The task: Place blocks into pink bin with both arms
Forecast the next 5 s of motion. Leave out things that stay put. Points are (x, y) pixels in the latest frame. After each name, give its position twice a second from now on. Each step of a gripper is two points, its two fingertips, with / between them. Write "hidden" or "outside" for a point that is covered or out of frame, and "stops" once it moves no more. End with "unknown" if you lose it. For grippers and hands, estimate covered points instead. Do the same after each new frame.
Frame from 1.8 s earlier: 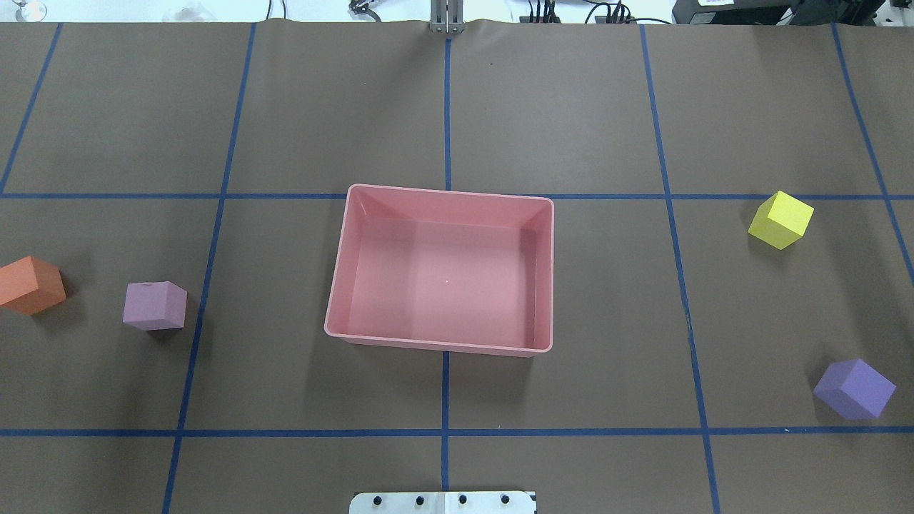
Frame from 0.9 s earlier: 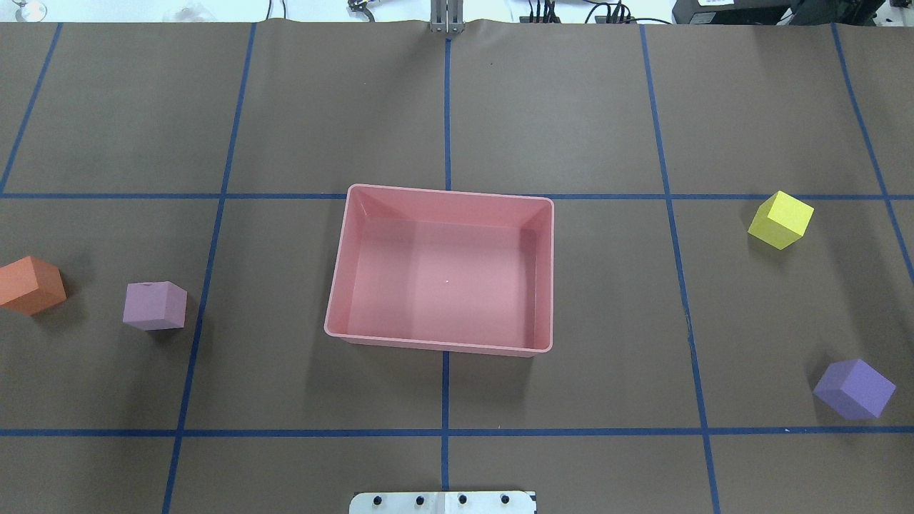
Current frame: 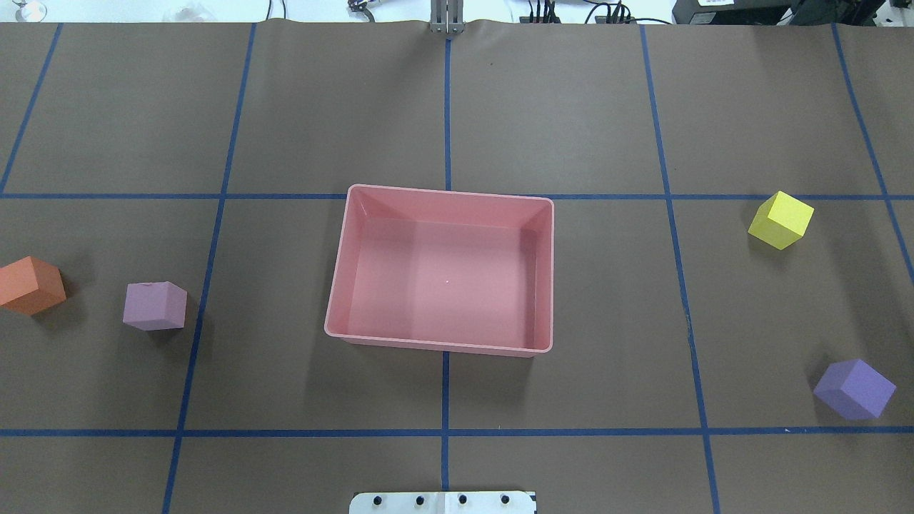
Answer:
orange block: (30, 286) (30, 286) (30, 286) (30, 286) (31, 284) (38, 279) (121, 268) (217, 255) (312, 243) (411, 279) (475, 296)
robot's left gripper: outside outside/(8, 258) outside/(18, 293) (0, 263)/(17, 306) (20, 264)/(34, 305) (37, 266)/(46, 294) (52, 215)/(69, 237) (127, 188)/(156, 199) (288, 228)/(326, 232) (398, 272)/(440, 277) (388, 267)/(450, 275)
robot's right gripper: outside outside outside outside outside outside outside outside outside (865, 182)/outside (826, 181)/(875, 165)

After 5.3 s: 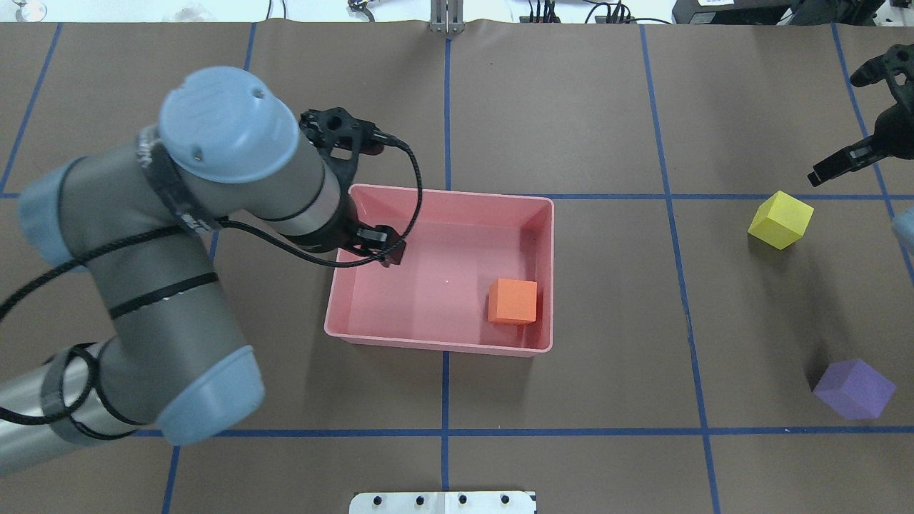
yellow block: (781, 220) (781, 220) (781, 220) (781, 220) (781, 220) (778, 219) (752, 207) (696, 188) (599, 216) (509, 263) (468, 287)
robot's left gripper: (322, 240)/(383, 257) (131, 171)/(180, 203) (18, 143)/(51, 178) (7, 142)/(38, 177) (7, 142)/(38, 177) (8, 143)/(39, 177) (8, 143)/(39, 177) (6, 147)/(41, 179) (6, 159)/(51, 180) (26, 172)/(70, 192) (54, 189)/(99, 204)
robot's right gripper: (815, 179)/(861, 161) (793, 181)/(830, 157) (796, 208)/(823, 173) (788, 226)/(812, 191) (776, 237)/(799, 203) (768, 242)/(789, 212) (746, 224)/(763, 204) (681, 196)/(711, 186) (562, 213)/(600, 217) (470, 252)/(511, 258) (441, 264)/(502, 273)

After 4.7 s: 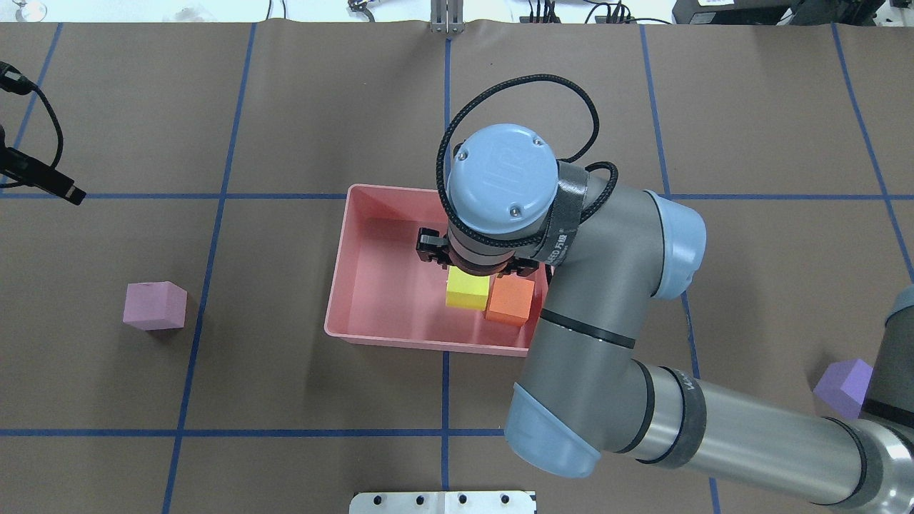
pink block: (156, 306) (156, 306) (156, 306) (156, 306) (156, 306) (159, 305) (190, 297) (284, 268) (360, 271) (366, 302) (368, 316)
robot's left gripper: (38, 180)/(81, 198) (60, 203)/(106, 213) (79, 254)/(127, 256) (118, 294)/(170, 293) (124, 311)/(178, 312) (140, 315)/(181, 317) (170, 311)/(206, 312) (271, 278)/(312, 280) (345, 276)/(388, 279) (327, 258)/(391, 266) (239, 224)/(298, 244)
robot's right gripper: (452, 262)/(497, 269) (443, 264)/(506, 271) (503, 218)/(566, 216) (590, 178)/(651, 168) (608, 176)/(668, 165) (629, 176)/(688, 162) (709, 183)/(766, 164) (800, 223)/(852, 198) (840, 267)/(888, 242) (858, 286)/(905, 260) (866, 314)/(907, 284)

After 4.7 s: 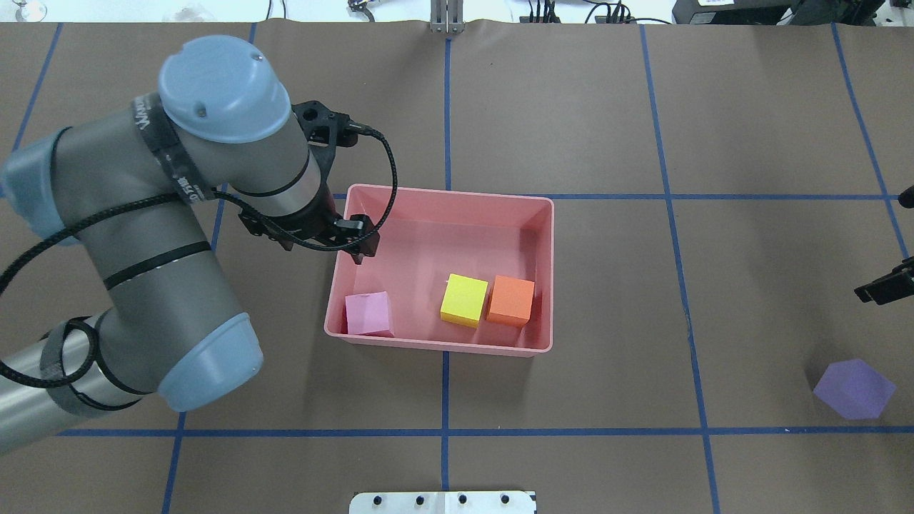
purple block: (854, 390) (854, 390) (854, 390) (854, 390) (853, 388) (847, 383) (808, 353) (728, 265) (623, 234) (512, 233) (427, 233)
robot's left gripper: (294, 244)/(357, 257) (189, 203)/(244, 229) (72, 160)/(120, 195) (52, 154)/(99, 190) (52, 154)/(99, 190) (54, 157)/(101, 192) (48, 160)/(101, 189) outside/(16, 163) outside outside outside
robot's right gripper: (862, 294)/(907, 267) (859, 330)/(897, 298) (855, 362)/(889, 327) (850, 381)/(883, 346) (837, 396)/(872, 361) (835, 399)/(860, 372) (789, 363)/(812, 343) (705, 267)/(736, 254) (604, 207)/(644, 203) (474, 210)/(518, 213) (394, 229)/(436, 234)

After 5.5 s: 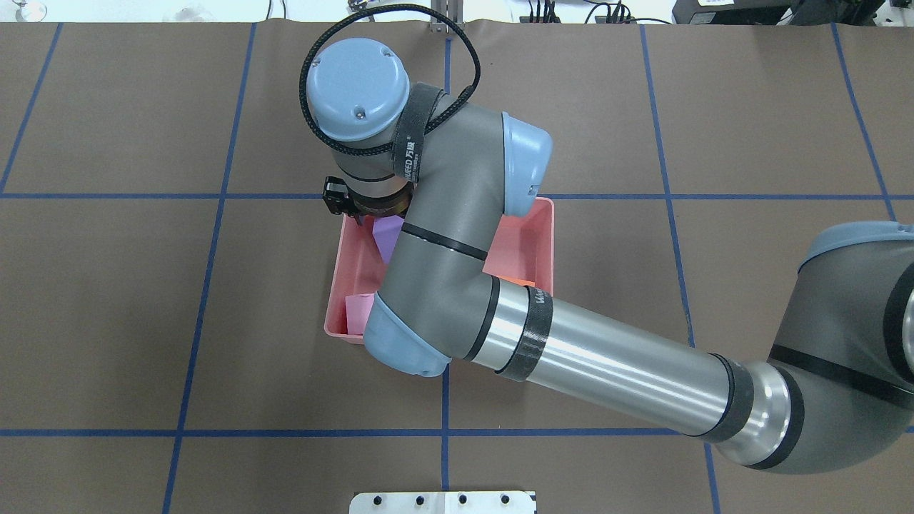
purple block: (397, 238) (393, 258) stops
robot's right gripper: (365, 213)/(424, 219) (424, 156)/(486, 160) (609, 92)/(668, 87) (774, 75)/(829, 62) outside outside outside stops

